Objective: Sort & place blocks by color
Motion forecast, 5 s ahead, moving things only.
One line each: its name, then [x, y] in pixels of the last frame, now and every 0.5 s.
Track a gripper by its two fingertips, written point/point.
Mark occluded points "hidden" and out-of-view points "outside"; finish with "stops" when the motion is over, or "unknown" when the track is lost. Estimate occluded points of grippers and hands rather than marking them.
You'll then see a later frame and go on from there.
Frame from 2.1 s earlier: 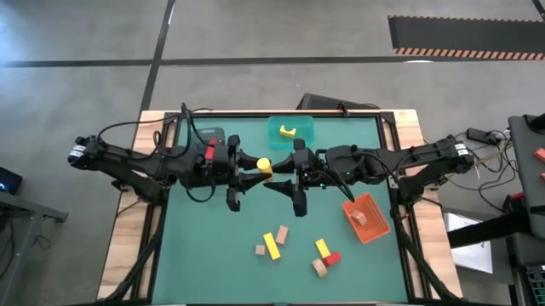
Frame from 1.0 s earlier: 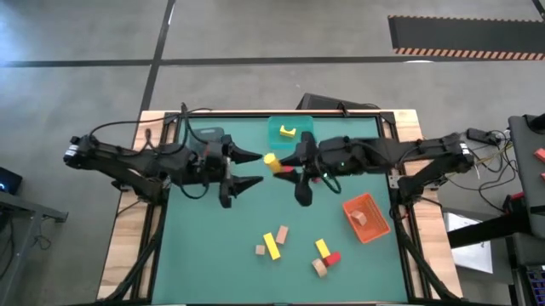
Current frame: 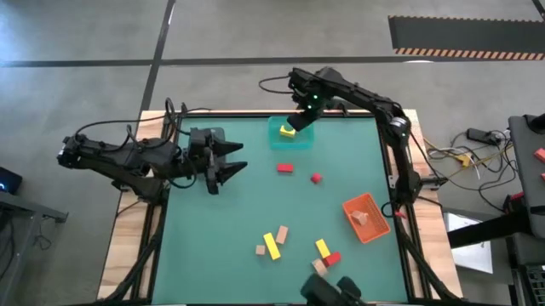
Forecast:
robot's left gripper: [243, 146]/[247, 162] [242, 145]/[247, 160] [242, 144]/[247, 159] [242, 144]/[247, 159] [242, 144]/[247, 159] [242, 144]/[247, 159] [242, 144]/[247, 158] [241, 143]/[247, 157] [241, 141]/[247, 155] stops
robot's right gripper: [304, 127]/[308, 124] [304, 132]/[308, 129] [301, 131]/[306, 128] [301, 131]/[306, 128] [300, 131]/[307, 128] [304, 130]/[311, 126] [307, 152]/[314, 146] [315, 174]/[322, 169] [313, 180]/[320, 174] [314, 180]/[319, 175] [307, 176]/[312, 171]

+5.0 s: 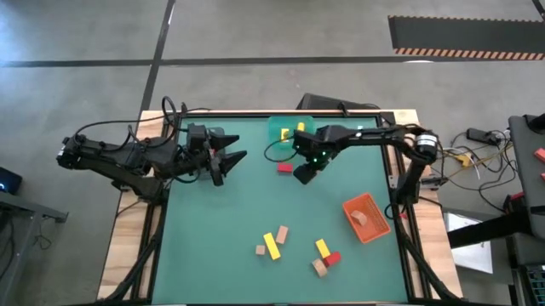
red cylinder block: hidden hidden [281, 157] [281, 160] [281, 159] [281, 158] [281, 158] [281, 157] [271, 155] [244, 140] [228, 141]
robot's left gripper: [240, 138]/[247, 151] [244, 140]/[251, 154] [271, 155]/[276, 170] [279, 155]/[284, 170] [281, 156]/[285, 169] [282, 159]/[284, 167] [281, 158]/[284, 166] [281, 157]/[284, 165] [274, 156]/[277, 164] [245, 141]/[250, 146] [201, 143]/[210, 145]
robot's right gripper: [307, 176]/[312, 171] [287, 157]/[290, 154] [279, 162]/[276, 156] [279, 164]/[276, 157] [279, 164]/[276, 157] [279, 165]/[276, 158] [279, 166]/[276, 158] [280, 166]/[276, 157] [291, 156]/[289, 148] [304, 147]/[304, 139] [304, 145]/[305, 137]

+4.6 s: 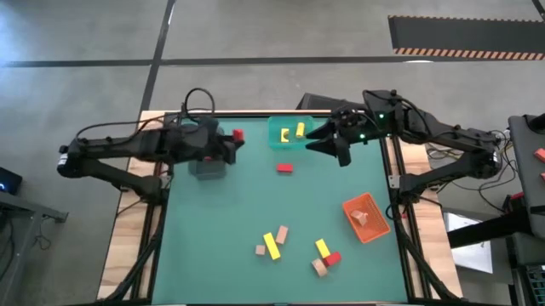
red cylinder block: [238, 137] [225, 142] [213, 148] [203, 152] [198, 155] [197, 156] hidden hidden hidden hidden hidden
robot's left gripper: [237, 138]/[244, 141] [197, 143]/[206, 145] [198, 150]/[205, 154] [199, 150]/[206, 155] [197, 146]/[209, 154] [226, 134]/[237, 139] [245, 138]/[251, 146] [250, 150]/[253, 161] stops
robot's right gripper: [305, 147]/[305, 138] [303, 146]/[304, 138] [298, 148]/[300, 140] [298, 148]/[299, 141] [290, 160]/[295, 155] [294, 200]/[301, 196] [298, 231]/[296, 220] [290, 229]/[282, 220] [288, 232]/[279, 224] [289, 234]/[280, 227] [287, 232]/[283, 228]

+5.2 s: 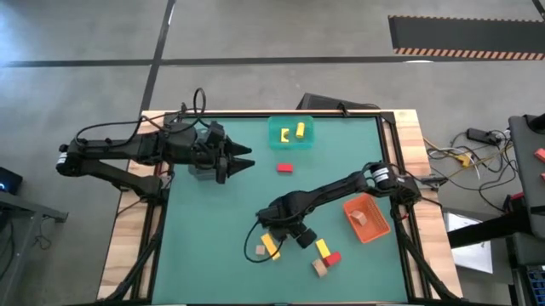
tan rectangular block: [285, 230] [290, 212] [324, 201] hidden hidden hidden [364, 214] stops
robot's left gripper: [252, 151]/[254, 162] [251, 150]/[255, 160] [251, 146]/[255, 156] [249, 142]/[255, 151] [248, 138]/[254, 147] [247, 137]/[254, 146] [256, 148]/[263, 156] [252, 171]/[262, 176] [246, 164]/[254, 170] [240, 153]/[248, 159] [239, 150]/[246, 157]
robot's right gripper: [293, 230]/[289, 225] [304, 220]/[305, 213] [330, 214]/[334, 209] [361, 217]/[366, 215] [370, 221]/[377, 218] [369, 221]/[378, 218] [356, 215]/[363, 212] [333, 194]/[339, 191] [303, 175]/[310, 169] [287, 171]/[291, 161] [284, 173]/[284, 162]

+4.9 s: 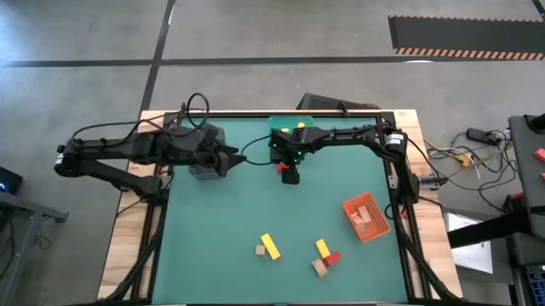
red rectangular block: [284, 168] [284, 168] [285, 169] [283, 166] [281, 163] [277, 161] [270, 161] [263, 161] [262, 161] [258, 161] [238, 159]
robot's left gripper: [239, 150]/[246, 157] [239, 150]/[246, 157] [239, 150]/[246, 156] [239, 149]/[247, 156] [245, 142]/[251, 150] [255, 138]/[259, 149] [262, 152]/[262, 168] [269, 154]/[269, 170] [269, 154]/[269, 161] [268, 151]/[269, 158] [225, 143]/[230, 145]
robot's right gripper: [283, 173]/[283, 162] [284, 173]/[284, 163] [285, 174]/[285, 165] [285, 172]/[286, 167] [281, 164]/[282, 159] [274, 170]/[274, 164] [264, 173]/[263, 166] [262, 167]/[261, 160] [262, 167]/[261, 160] [263, 172]/[263, 158] [284, 165]/[287, 152]

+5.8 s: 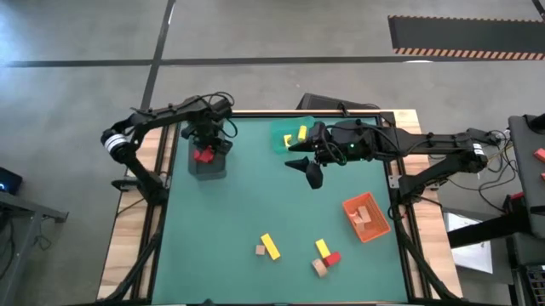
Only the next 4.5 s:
red rectangular block: [206, 156] [205, 162] [204, 168] stops
short yellow rectangular block: [323, 248] [323, 248] [323, 248] [323, 248] [323, 248] [322, 249] [321, 250] [320, 247] [310, 219] [296, 175]
robot's left gripper: [208, 152]/[214, 154] [205, 149]/[213, 153] [210, 144]/[219, 148] [240, 124]/[246, 128] stops
robot's right gripper: [285, 163]/[288, 151] [285, 163]/[288, 151] [293, 170]/[298, 162] [310, 220]/[319, 213] [323, 248]/[333, 240] [322, 251]/[331, 242] [318, 254]/[326, 245] [318, 250]/[320, 248] [309, 227]/[311, 225] [292, 174]/[294, 172]

